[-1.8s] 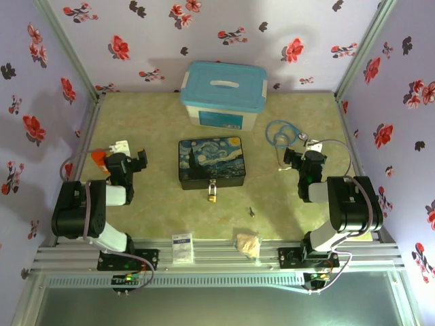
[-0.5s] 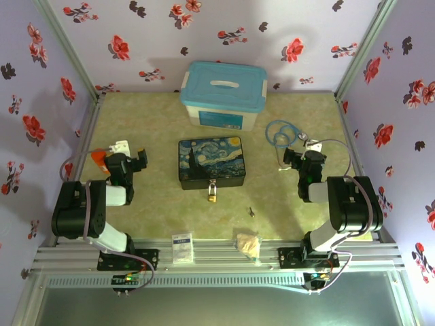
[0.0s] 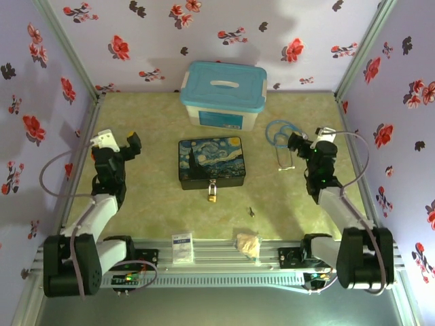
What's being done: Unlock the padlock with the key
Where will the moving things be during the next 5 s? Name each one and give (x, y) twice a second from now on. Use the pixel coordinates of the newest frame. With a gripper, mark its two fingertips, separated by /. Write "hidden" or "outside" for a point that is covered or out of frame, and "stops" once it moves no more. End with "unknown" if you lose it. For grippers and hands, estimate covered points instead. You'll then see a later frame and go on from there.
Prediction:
small metal key: (251, 212) (251, 212) (251, 212) hidden hidden (249, 198) (244, 193) (239, 188) (237, 183) (226, 164) (225, 161)
robot's left gripper: (107, 140)/(131, 133) (152, 151)/(170, 146) (186, 177)/(206, 176) (196, 182)/(216, 181) (197, 181)/(216, 180) (203, 175)/(221, 174) (221, 174)/(234, 174) (234, 179)/(240, 179) (238, 179)/(238, 179) (224, 153)/(224, 153) (228, 152)/(228, 152)
robot's right gripper: (297, 134)/(321, 141) (265, 161)/(284, 165) (250, 205)/(263, 204) (251, 214)/(258, 214) (252, 213)/(252, 213) (254, 206)/(254, 206) (245, 196)/(245, 196) (239, 190)/(239, 190) (235, 190)/(243, 186) (242, 154)/(253, 151) (229, 161)/(233, 157)

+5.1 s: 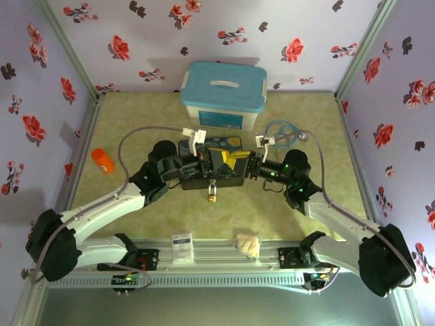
small metal key: (226, 161) (226, 161) (226, 160) (235, 162) (235, 176) (238, 181) (240, 185) (237, 189) (230, 192) (223, 196) (222, 194)
brass padlock: (212, 194) (212, 194) (212, 194) (212, 194) (212, 194) (213, 193) (212, 191) (213, 188) (214, 184) (215, 181) (215, 180)
Starry Night tin box: (211, 163) (211, 163) (211, 163) (211, 163) (211, 163) (211, 163) (211, 163) (211, 161) (211, 158) (211, 155) (210, 154)
robot's left gripper: (229, 153)/(229, 153) (231, 151)/(231, 151) (230, 150)/(232, 151) (207, 161)/(220, 164) (202, 196)/(213, 198) (207, 195)/(217, 197) (215, 193)/(217, 194) (215, 188)/(217, 188) (220, 183)/(222, 182) stops
robot's right gripper: (228, 160)/(231, 156) (227, 161)/(228, 159) (228, 159)/(228, 159) (237, 167)/(237, 167) (239, 183)/(239, 183) (241, 186)/(241, 186) (245, 189)/(245, 189) (237, 199)/(237, 199) (229, 201)/(229, 201) (225, 200)/(225, 200) (223, 198)/(223, 198)

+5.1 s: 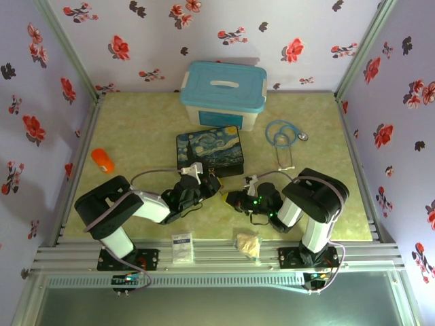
small metal key: (222, 194) (222, 193) (221, 191) (221, 188) (221, 185) (221, 183) (222, 181) (224, 178) (225, 179) (224, 179) (226, 185)
brass padlock: (215, 179) (214, 179) (213, 177) (213, 176) (214, 174) (215, 173) (216, 171) (217, 169) (218, 170) (217, 170) (220, 176)
robot's left gripper: (219, 181)/(220, 180) (218, 181)/(219, 180) (217, 180)/(218, 179) (217, 178)/(218, 177) (218, 176)/(219, 175) (219, 174)/(220, 174) (220, 175)/(221, 174) (222, 171)/(223, 170) (223, 172)/(224, 171) (222, 172)/(223, 171) (222, 178)/(223, 178)
robot's right gripper: (223, 198)/(223, 198) (223, 197)/(223, 197) (223, 195)/(223, 195) (224, 191)/(224, 191) (222, 191)/(222, 191) (224, 186)/(224, 186) (225, 185)/(225, 185) (226, 179)/(226, 179) (228, 180)/(228, 180) (227, 174)/(228, 177) (229, 178)/(234, 180)

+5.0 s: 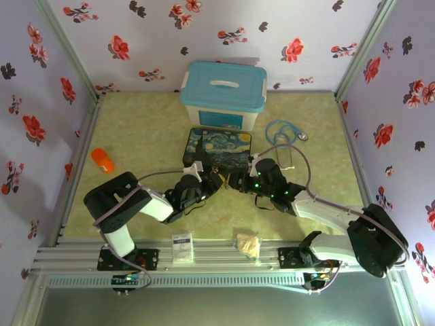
brass padlock: (220, 176) (218, 177) (217, 177) (216, 177) (218, 176) (218, 176) (217, 176) (215, 177) (213, 177) (211, 179) (209, 182)
robot's right gripper: (229, 179)/(234, 180) (228, 197)/(234, 193) (227, 190)/(227, 190) (224, 192)/(224, 192) (227, 191)/(228, 190) (228, 191)/(234, 186) (227, 189)/(232, 184) (224, 187)/(229, 183) (224, 184)/(226, 182) (224, 185)/(224, 184) (223, 187)/(230, 183)

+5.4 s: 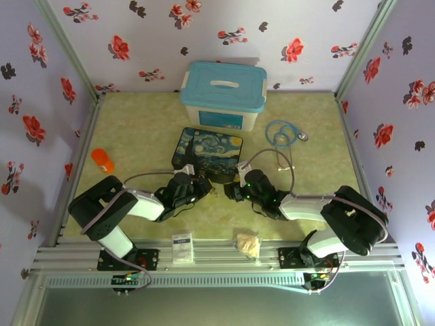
small metal key: (215, 193) (212, 194) (208, 196) (201, 200) hidden hidden hidden hidden hidden (210, 200) (210, 200)
robot's left gripper: (211, 185)/(212, 184) (211, 185)/(212, 184) (206, 187)/(209, 186) (201, 191)/(205, 191) (197, 195)/(203, 195) (199, 194)/(203, 195) (203, 194)/(208, 196) (204, 194)/(210, 196) (208, 196)/(215, 198) (184, 176)/(207, 176) (182, 183)/(199, 179)
robot's right gripper: (226, 184)/(235, 181) (230, 180)/(239, 178) (234, 179)/(244, 177) (233, 180)/(243, 178) (234, 180)/(243, 179) (234, 182)/(243, 180) (234, 182)/(243, 180) (234, 182)/(243, 180) (234, 182)/(243, 180) (230, 183)/(251, 179) (211, 186)/(224, 182)

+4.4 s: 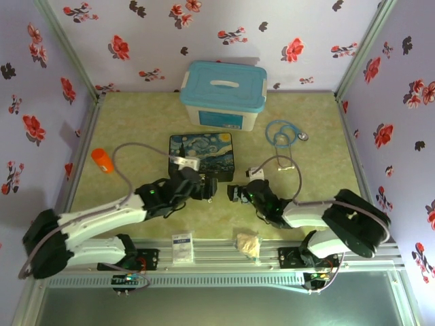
small metal key: (210, 200) (210, 200) (210, 200) hidden hidden hidden (213, 192) (213, 188) (214, 184) (216, 180) (218, 176)
brass padlock: (205, 187) (205, 187) (205, 187) (205, 187) (209, 185) (214, 182) (217, 179) (218, 177) (221, 174) (224, 170) (226, 166)
Starry Night tin box: (201, 158) (201, 158) (201, 158) (201, 158) (205, 156) (208, 154) (211, 152) (212, 151) stops
robot's left gripper: (190, 178)/(213, 181) (180, 182)/(198, 178) (182, 183)/(198, 179) (181, 182)/(197, 178) (174, 168)/(192, 164) (175, 161)/(190, 159) (178, 157)/(191, 156) stops
robot's right gripper: (232, 185)/(253, 181) (214, 185)/(228, 180) (208, 192)/(218, 188) (209, 192)/(213, 190) (213, 191)/(215, 191) (214, 188)/(216, 188) (217, 184)/(219, 184) (217, 182)/(218, 182) (218, 178)/(219, 179) (218, 177)/(218, 178) (224, 170)/(224, 171)

